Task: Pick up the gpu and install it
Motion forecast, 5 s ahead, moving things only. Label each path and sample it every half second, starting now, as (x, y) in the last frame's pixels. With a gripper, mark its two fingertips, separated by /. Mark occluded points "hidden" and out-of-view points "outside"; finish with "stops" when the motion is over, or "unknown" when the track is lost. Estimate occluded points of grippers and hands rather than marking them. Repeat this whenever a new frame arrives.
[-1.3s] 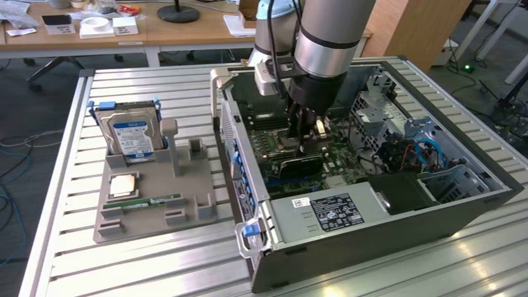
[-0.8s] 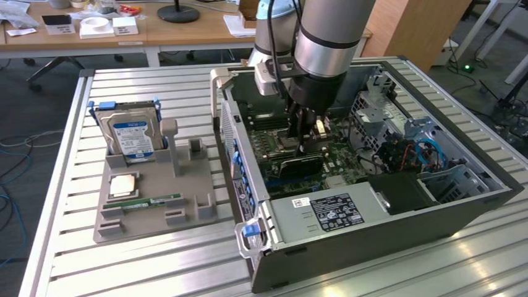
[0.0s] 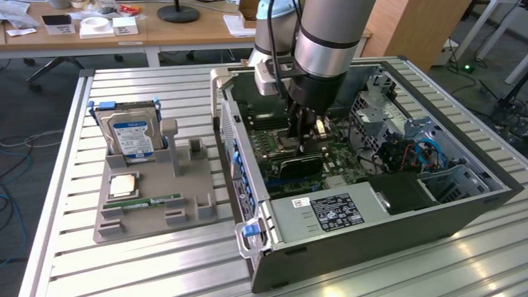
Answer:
gripper: (291, 137)/(297, 154) (291, 140)/(296, 152) (293, 145)/(294, 147) (294, 146)/(294, 146) (294, 146)/(294, 146) (294, 146)/(294, 146) (293, 147)/(293, 147) stops

